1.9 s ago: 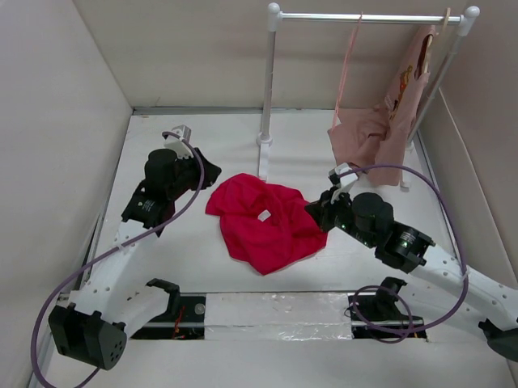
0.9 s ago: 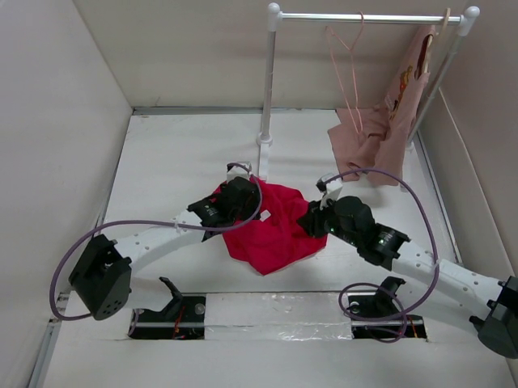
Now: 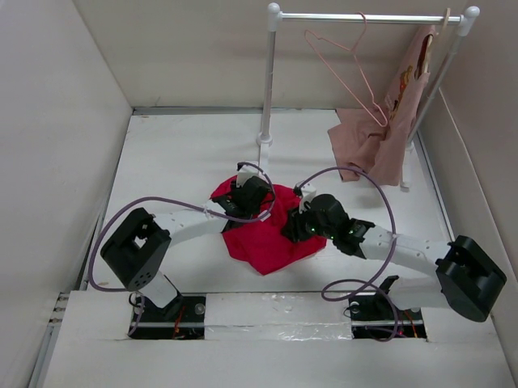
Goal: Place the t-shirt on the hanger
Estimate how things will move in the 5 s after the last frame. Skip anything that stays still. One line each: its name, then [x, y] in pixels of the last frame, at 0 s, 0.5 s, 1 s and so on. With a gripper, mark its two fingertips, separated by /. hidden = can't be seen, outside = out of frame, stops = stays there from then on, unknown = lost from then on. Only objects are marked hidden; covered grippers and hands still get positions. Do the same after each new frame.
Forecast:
red t-shirt: [267, 221] [268, 218] [271, 210] [272, 217] [273, 225] [274, 225] [274, 225] [274, 225] [274, 224] [272, 221] [270, 217]
pink wire hanger: [351, 71] [352, 70] [353, 70] [353, 70] [353, 71] [352, 72] [352, 74] [348, 75] [346, 87] [332, 145] [320, 197]
robot's left gripper: [243, 201]/[253, 202] [246, 200]/[248, 200] [237, 143]/[239, 142] [268, 161]/[270, 162] [272, 172]/[275, 172] [269, 174]/[271, 174] [270, 175]/[272, 176] [270, 175]/[272, 176] [270, 174]/[272, 174] [263, 156]/[266, 156] [252, 147]/[254, 146]
robot's right gripper: [280, 231]/[286, 227] [278, 226]/[278, 226] [276, 189]/[276, 189] [295, 226]/[295, 226] [304, 192]/[304, 192] [355, 63]/[374, 61] [351, 73]/[361, 71] [353, 71]/[353, 71] [356, 85]/[356, 85] [331, 139]/[331, 139] [334, 202]/[334, 202]

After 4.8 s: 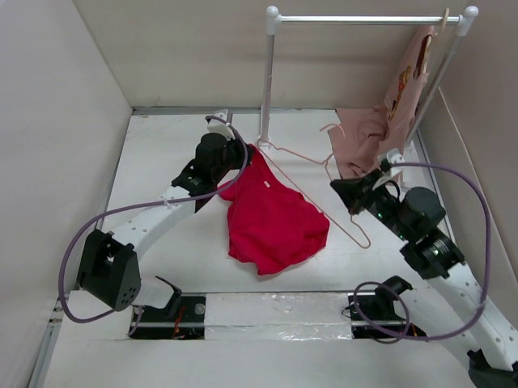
red t-shirt: [270, 217] [270, 217] [270, 217] [269, 217] [269, 217] [268, 217] [268, 215] [267, 212] [267, 212] [267, 211] [265, 204]
pink wire hanger: [319, 184] [321, 213] [322, 204] [311, 195] [290, 182] [275, 181] [267, 182] [264, 180] [265, 179] [263, 179] [260, 172]
robot's left gripper: [252, 149]/[254, 149] [256, 148]/[258, 147] [254, 148]/[256, 148] [257, 151]/[260, 151] [255, 154]/[257, 154] [258, 159]/[260, 159] [253, 163]/[264, 163] [243, 157]/[255, 154] [245, 159]/[258, 151] [254, 154]/[258, 151] [257, 157]/[259, 156]
robot's right gripper: [332, 179]/[332, 179] [329, 208]/[329, 208] [331, 199]/[331, 199] [319, 193]/[319, 193] [291, 180]/[291, 180] [271, 170]/[271, 170] [270, 175]/[270, 175] [274, 179]/[274, 179] [275, 178]/[275, 178] [272, 180]/[272, 180] [263, 185]/[263, 185]

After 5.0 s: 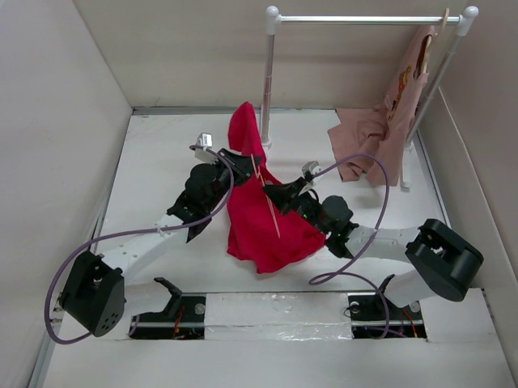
red t-shirt: [265, 204] [266, 206] [267, 205] [267, 205] [267, 205] [267, 205] [267, 198] [270, 196] stops
pink wire hanger: [260, 172] [256, 171] [257, 172] [257, 174] [257, 174] [257, 174] [256, 160] [259, 157] [260, 153] [257, 151] [259, 157]
robot's left gripper: [257, 157]/[259, 156] [253, 159]/[254, 158] [252, 159]/[254, 158] [254, 160]/[255, 159] [253, 160]/[254, 159] [253, 160]/[254, 159] [253, 145]/[254, 144] [257, 139]/[258, 137] [258, 134]/[258, 133] stops
robot's right gripper: [263, 185]/[263, 185] [257, 189]/[261, 185] [293, 195]/[293, 195] [288, 215]/[292, 212] [292, 207]/[298, 203] [291, 212]/[291, 212] [278, 238]/[278, 238] [272, 250]/[272, 250] [267, 245]/[267, 245] [261, 250]/[261, 250] [260, 256]/[260, 256]

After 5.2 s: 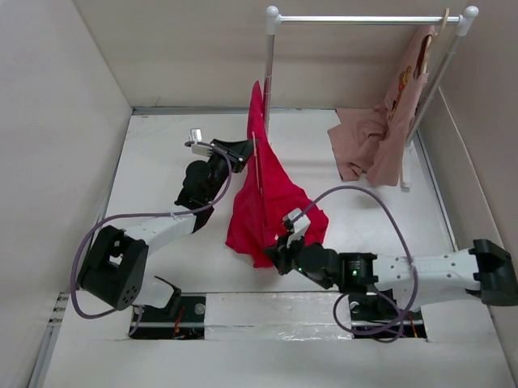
red t-shirt: [270, 196] [269, 202] [271, 208] [272, 210] [272, 210] [272, 210] [272, 211] [271, 210] stops
pink wire hanger: [259, 159] [254, 173] [255, 183] stops
robot's left gripper: [255, 140]/[255, 138] [254, 158]/[254, 157] [254, 168]/[254, 166] [255, 168]/[255, 167] [255, 170]/[255, 169] stops
robot's right gripper: [263, 250]/[263, 250] [264, 239]/[264, 239] [258, 236]/[269, 227] [255, 235]/[255, 235] [254, 233]/[259, 229] [253, 235]/[253, 235] [254, 215]/[254, 215] [249, 243]/[257, 236] [251, 238]/[253, 236] [254, 223]/[256, 221] [250, 211]/[254, 209]

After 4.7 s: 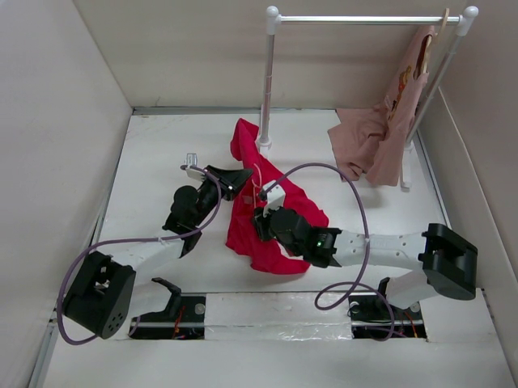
red t-shirt: [269, 207] [269, 208] [269, 209] [269, 210] [270, 210] [270, 209] [271, 211] [280, 210] [308, 189] [344, 157] [360, 144]
pink wire hanger: [252, 185] [252, 186] [254, 188] [256, 189] [257, 189] [257, 188] [262, 181] [279, 166] [319, 134] [369, 89] [390, 68]
robot's left gripper: [252, 170]/[252, 169] [252, 172]/[252, 171] [253, 174]/[253, 173] [252, 174]/[253, 173] [253, 174]/[253, 173] [252, 174]/[253, 172] [250, 165]/[252, 160] [237, 148]/[245, 142] [253, 146]/[254, 146] [248, 161]/[250, 161] [246, 172]/[248, 172]
robot's right gripper: [251, 218]/[254, 216] [249, 203]/[252, 201] [256, 205]/[260, 203] [258, 237]/[273, 225] [264, 232]/[266, 230] [262, 216]/[263, 215] [266, 208]/[266, 208] [288, 201]/[288, 201] [333, 148]/[333, 148] [376, 103]/[376, 103] [390, 81]/[390, 81]

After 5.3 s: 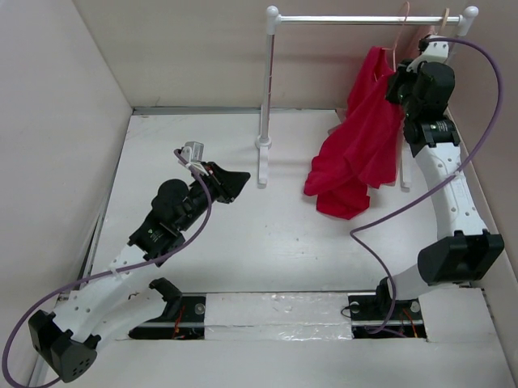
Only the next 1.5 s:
pink wire hanger: [391, 66] [395, 70] [399, 73] [400, 74]
robot's left gripper: [246, 173]/[249, 173] [241, 176]/[248, 176] [217, 167]/[241, 166] [185, 153]/[208, 156]
robot's right gripper: [392, 77]/[392, 77] [392, 87]/[400, 89] [421, 85]/[457, 89] [469, 178]/[513, 176]

